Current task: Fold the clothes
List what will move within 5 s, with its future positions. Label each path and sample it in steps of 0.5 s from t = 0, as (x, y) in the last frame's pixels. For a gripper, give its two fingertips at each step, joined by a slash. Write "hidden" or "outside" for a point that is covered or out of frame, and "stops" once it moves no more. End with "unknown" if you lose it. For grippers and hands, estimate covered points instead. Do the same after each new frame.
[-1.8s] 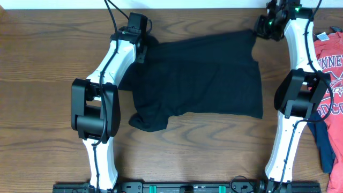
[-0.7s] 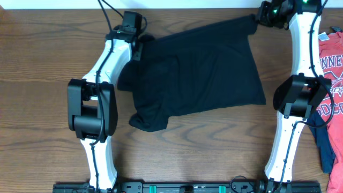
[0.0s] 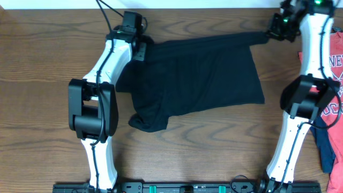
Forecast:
robot's left gripper: (130, 52)/(131, 52) (132, 54)/(132, 54) (123, 53)/(129, 55) (118, 53)/(123, 55) (111, 44)/(126, 47) (99, 43)/(116, 45) (100, 43)/(116, 45) (101, 43)/(118, 45) stops
robot's right gripper: (269, 34)/(269, 34) (269, 47)/(269, 47) (260, 54)/(269, 58) (258, 52)/(270, 56) (226, 49)/(238, 50) (205, 61)/(209, 61) (215, 59)/(215, 59) (225, 42)/(225, 42) (248, 37)/(248, 37) (255, 49)/(255, 49) (250, 65)/(250, 65)

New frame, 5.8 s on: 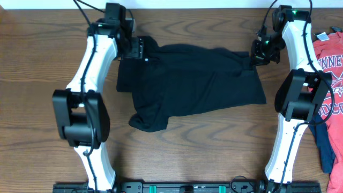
black t-shirt: (185, 82) (185, 82) (185, 82) (185, 80) (188, 74) (189, 72) (219, 60) (216, 61) stops
robot's left gripper: (125, 53)/(142, 53) (145, 50)/(161, 50) (155, 59)/(155, 59) (138, 47)/(138, 47) (124, 40)/(124, 40) (124, 41)/(124, 41) (123, 41)/(123, 41) (148, 30)/(154, 30) (181, 43)/(192, 42) (181, 43)/(192, 41) (180, 41)/(192, 39)
robot's right gripper: (251, 64)/(251, 64) (251, 64)/(251, 64) (250, 64)/(250, 64) (249, 51)/(249, 51) (248, 14)/(248, 14) (253, 16)/(253, 16) outside (251, 9)/(251, 9) (232, 19)/(232, 19) stops

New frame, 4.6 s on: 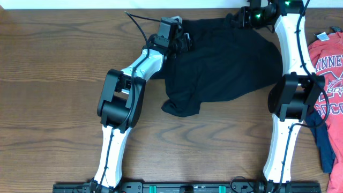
black t-shirt: (214, 61) (214, 61) (214, 61) (212, 61) (210, 60) (211, 59) (210, 55) (205, 42) (189, 27) (206, 79) (203, 84)
robot's left gripper: (181, 41)/(192, 39) (180, 43)/(192, 41) (187, 42)/(188, 42) (172, 33)/(173, 33) (144, 17)/(144, 17) (139, 23)/(140, 23) (123, 22)/(124, 22) outside outside (29, 49)/(30, 49) (52, 7)/(53, 7)
robot's right gripper: (230, 20)/(230, 20) (230, 20)/(230, 20) (229, 20)/(229, 20) (232, 20)/(232, 20) (244, 21)/(244, 21) (287, 16)/(287, 16) (289, 8)/(289, 8) outside outside outside outside

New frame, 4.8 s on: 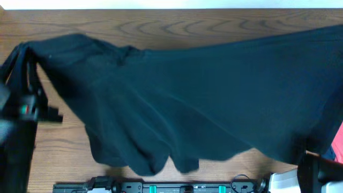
black t-shirt: (199, 96) (209, 66) (204, 64) (204, 56) (196, 51) (171, 61) (212, 97) (196, 124) (163, 135) (178, 110) (183, 97)
robot's left gripper: (25, 39)/(27, 39) (96, 6)/(96, 6) (112, 26)/(113, 26) (115, 21)/(116, 21) (101, 1)/(102, 1) (54, 30)/(56, 30) (58, 87)/(59, 87) (39, 134)/(40, 134) (34, 144)/(36, 143) (71, 73)/(72, 72) (94, 44)/(95, 44)
robot's right gripper: outside (319, 20)/(319, 20) (289, 29)/(289, 29) (290, 11)/(290, 11) outside (317, 0)/(317, 0) outside (309, 84)/(309, 84) (293, 83)/(293, 83) (276, 59)/(276, 59) (260, 44)/(260, 44)

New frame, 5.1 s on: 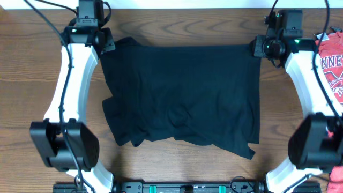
black t-shirt: (184, 95) (193, 79) (190, 80) (191, 82) (193, 83) (192, 84) (193, 85) (193, 84) (178, 62) (177, 60) (184, 72)
robot's left gripper: (96, 43)/(97, 43) (100, 36)/(101, 36) (109, 41)/(109, 41) (131, 57)/(131, 57) (131, 57)/(131, 57) (122, 43)/(123, 43) (121, 53)/(122, 53) (117, 44)/(117, 44) (78, 18)/(79, 18) (16, 61)/(17, 61) (42, 35)/(43, 35)
robot's right gripper: (259, 46)/(259, 46) (278, 32)/(278, 32) (258, 43)/(258, 43) (247, 46)/(247, 46) (250, 48)/(250, 48) (250, 51)/(250, 51) (249, 60)/(249, 60) (251, 47)/(251, 47) (278, 13)/(278, 13) (323, 18)/(323, 18) (318, 37)/(318, 37)

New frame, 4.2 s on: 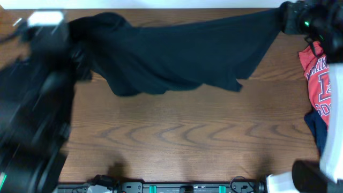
black t-shirt: (173, 53) (180, 65) (187, 77) (193, 88) stops
robot's left gripper: (58, 29)/(59, 29) (19, 58)/(20, 58) (84, 13)/(85, 13) (139, 38)/(139, 38) (135, 35)/(150, 39) (119, 36)/(130, 37) (128, 93)/(138, 94) (141, 132)/(152, 134) (146, 138)/(157, 140) stops
robot's right gripper: (293, 10)/(293, 10) (338, 33)/(338, 33) (292, 31)/(292, 31) (258, 40)/(258, 40) (239, 39)/(263, 42) (252, 30)/(277, 33) (239, 86)/(264, 92) (233, 111)/(256, 119) (234, 116)/(253, 125) (243, 122)/(247, 124) (248, 121)/(264, 130)

